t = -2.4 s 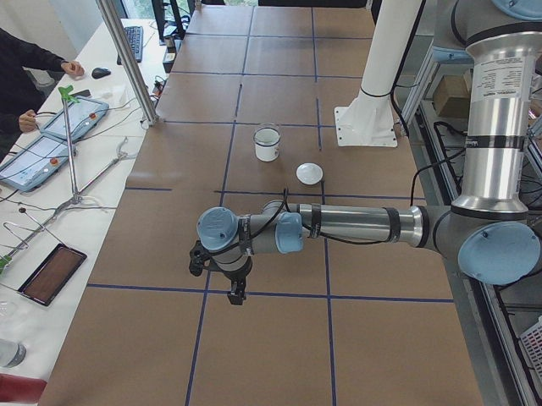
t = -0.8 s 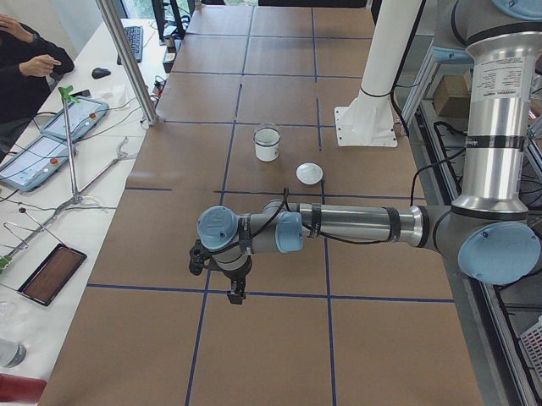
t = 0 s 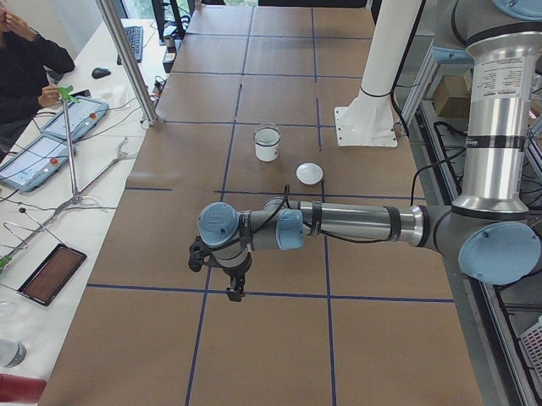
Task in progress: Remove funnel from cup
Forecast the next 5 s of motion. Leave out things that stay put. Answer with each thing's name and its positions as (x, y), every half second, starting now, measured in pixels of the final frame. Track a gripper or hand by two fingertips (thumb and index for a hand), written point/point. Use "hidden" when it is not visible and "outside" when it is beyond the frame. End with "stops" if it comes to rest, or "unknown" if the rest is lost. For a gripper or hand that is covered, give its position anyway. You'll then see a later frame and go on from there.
clear glass funnel: (268, 134) (268, 134) (268, 134) (268, 134) (268, 134) (268, 134) (268, 134) (268, 134) (268, 134) (267, 133) (261, 124)
black robot gripper: (235, 301)/(237, 295) (224, 273)/(228, 268) (214, 246)/(219, 241) (213, 216)/(218, 212) (240, 179)/(243, 175) (267, 142)/(268, 139) (271, 142)/(272, 139) (269, 142)/(271, 139) (268, 143)/(269, 140) (266, 142)/(266, 140) (260, 134)/(261, 132)

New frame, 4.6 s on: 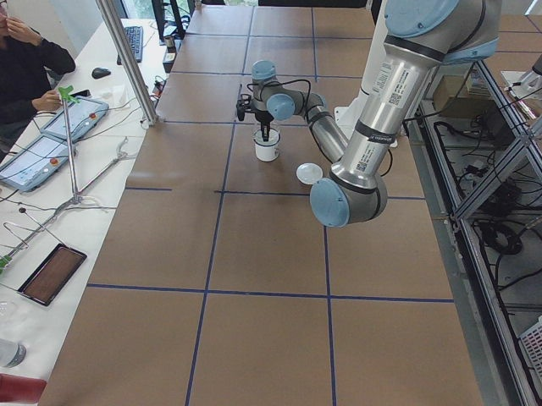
clear glass funnel: (267, 132) (260, 123) (246, 113) (216, 111) (204, 122) (192, 134) (188, 143) (191, 147) stops
black robot gripper: (265, 141)/(266, 139) (260, 133)/(261, 130) (247, 124)/(248, 122) (219, 124)/(221, 121) (207, 134)/(209, 132) (196, 145)/(197, 143) (188, 153)/(190, 150) (188, 157)/(189, 153) (197, 157)/(198, 152) (220, 148)/(222, 144) (246, 145)/(247, 142)

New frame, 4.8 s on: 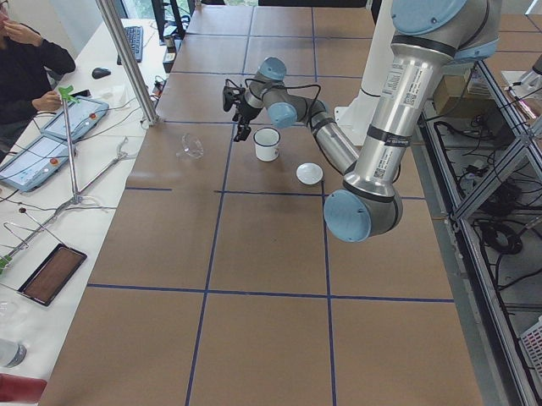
round white lid: (309, 173) (309, 173) (309, 173) (309, 173) (309, 173) (309, 173) (310, 172) (317, 162) (307, 147) (285, 129) (272, 128)
black robot gripper: (236, 141)/(238, 138) (267, 154)/(269, 150) (297, 166)/(298, 162) (304, 170)/(305, 166) (311, 174)/(311, 170) (311, 173)/(311, 170) (313, 171)/(313, 168) (319, 161)/(319, 159) (309, 146)/(310, 144) (287, 128)/(288, 126) (275, 127)/(276, 125)

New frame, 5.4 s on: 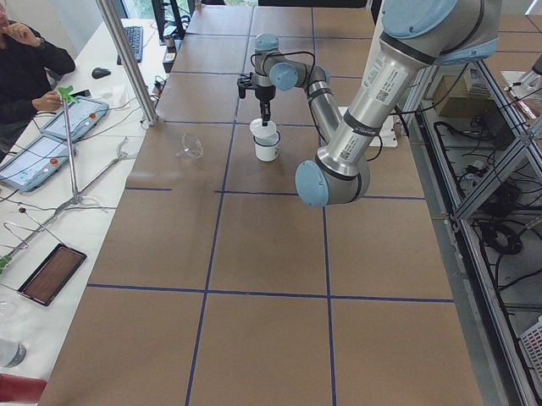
black robot gripper: (265, 126)/(266, 124) (267, 129)/(268, 126) (268, 131)/(269, 128) (269, 132)/(270, 129) (270, 132)/(271, 129) (271, 133)/(271, 129) (268, 138)/(269, 134) (253, 163)/(254, 158) (238, 187)/(239, 182) (232, 231)/(233, 226) (229, 284)/(232, 279)

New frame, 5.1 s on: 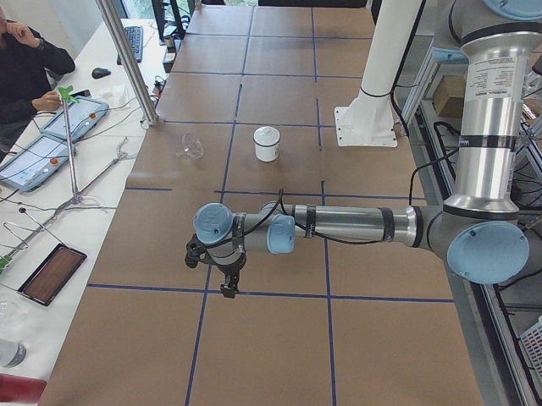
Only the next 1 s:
human hand on the right: (9, 32)/(4, 25) (8, 54)/(4, 55) (7, 75)/(3, 82)

